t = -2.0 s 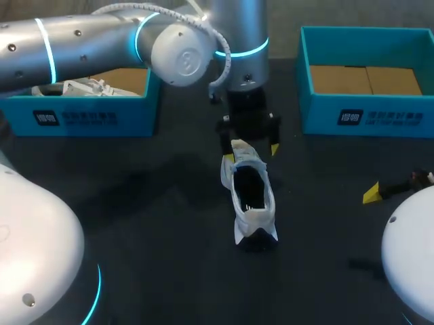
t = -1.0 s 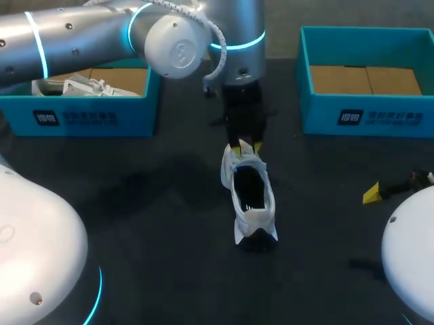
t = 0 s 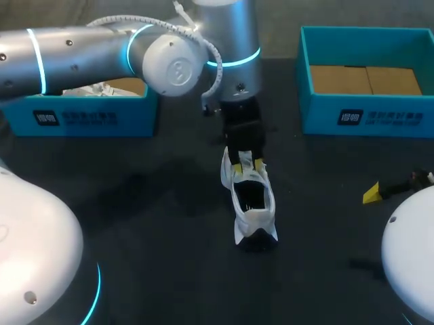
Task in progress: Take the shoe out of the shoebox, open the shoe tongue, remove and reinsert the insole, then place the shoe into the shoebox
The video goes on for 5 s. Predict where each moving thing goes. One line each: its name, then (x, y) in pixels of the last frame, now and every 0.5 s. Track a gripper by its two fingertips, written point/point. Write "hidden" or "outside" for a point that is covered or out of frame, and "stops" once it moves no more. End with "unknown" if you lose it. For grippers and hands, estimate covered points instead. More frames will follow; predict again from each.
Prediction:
robot's left gripper: (254, 167)/(242, 170) (250, 178)/(239, 180) (254, 183)/(244, 185) (258, 175)/(248, 177) (259, 164)/(241, 170) (257, 168)/(227, 189) (252, 173)/(228, 197) (259, 190)/(252, 220) (256, 202)/(254, 233) (256, 210)/(256, 239) (260, 221)/(260, 252)

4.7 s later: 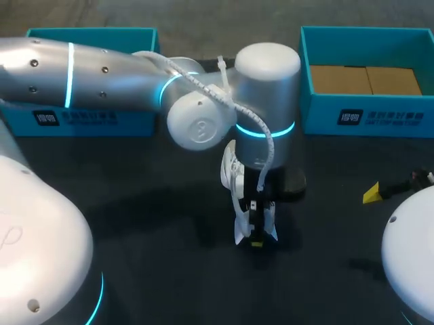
white and beige sneaker: (250, 198) (250, 198) (250, 198) (251, 197) (248, 186) (231, 152) (208, 108) (172, 59) (140, 35) (94, 21) (53, 8)
robot's left gripper: (258, 214)/(257, 243) (259, 223)/(261, 254) (257, 229)/(259, 249) (255, 235)/(257, 244) (253, 231)/(253, 237) (236, 196)/(236, 202) (203, 151)/(202, 157) (161, 97)/(160, 102) (127, 72)/(126, 77) (71, 50)/(70, 55) (36, 39)/(34, 43)

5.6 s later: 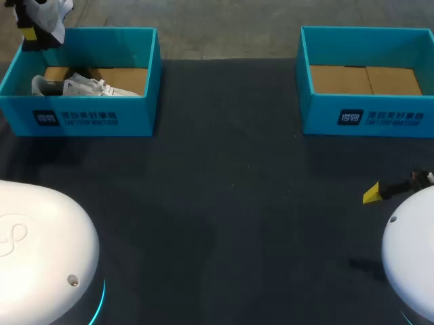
white and beige sneaker: (46, 7) (49, 9) (52, 14) (55, 19) (59, 26) (63, 33) (66, 38) (69, 33) (71, 28) (74, 28) (78, 35)
robot's left gripper: (33, 34)/(32, 38) (24, 34)/(21, 37) outside outside (0, 19)/outside (3, 24)/outside (9, 29)/(2, 27) (10, 23)/(3, 22) (12, 20)/(5, 19) (24, 21)/(18, 20) (30, 29)/(24, 28)

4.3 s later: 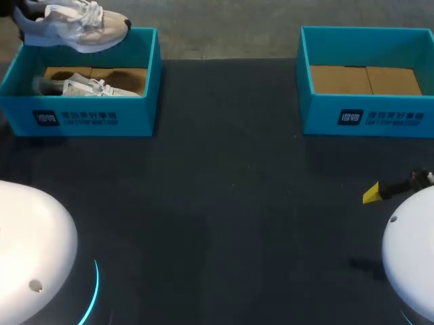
white and beige sneaker: (73, 25) (76, 32) (80, 40) (84, 46) (88, 51) (91, 57) (94, 61) (95, 64) stops
robot's left gripper: (21, 19)/(15, 18) (29, 25)/(22, 24) (33, 35)/(27, 33) (35, 40)/(29, 39) (39, 45)/(33, 44) (43, 51)/(37, 50) (46, 55)/(40, 54) (49, 60)/(43, 59) (51, 63)/(46, 62) (52, 64)/(46, 63) (57, 61)/(37, 58)

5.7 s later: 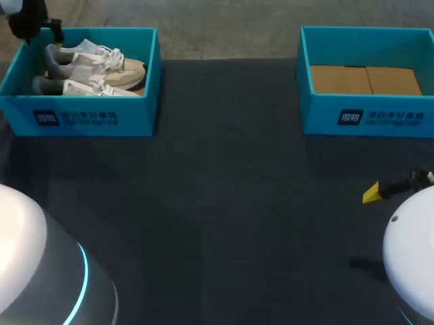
robot's left gripper: (58, 46)/(30, 43) (55, 36)/(25, 32) (48, 34)/(17, 31) (45, 48)/(14, 45) (39, 65)/(7, 63) (39, 79)/(7, 76) (45, 87)/(14, 83) (49, 89)/(18, 85) (52, 91)/(21, 88) (54, 93)/(25, 91) (57, 97)/(28, 95)

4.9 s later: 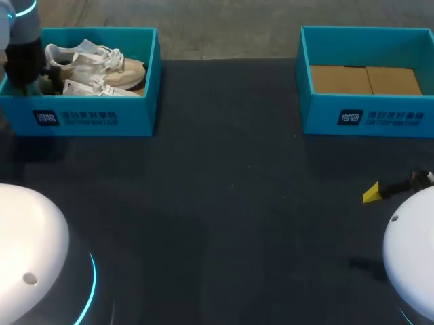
white and black sneaker: (86, 97) (88, 97) (89, 97) (89, 97) (88, 97) (87, 93) (83, 83) (79, 67) (76, 56) (76, 49) (78, 56)
robot's left gripper: (56, 96)/(28, 94) (57, 101)/(29, 99) (51, 102)/(36, 101) (46, 102)/(40, 101) (44, 103)/(37, 102) (40, 97)/(33, 96) (38, 82)/(31, 81) (31, 62)/(25, 62) (25, 49)/(18, 48) (24, 45)/(17, 44) (22, 52)/(15, 52)

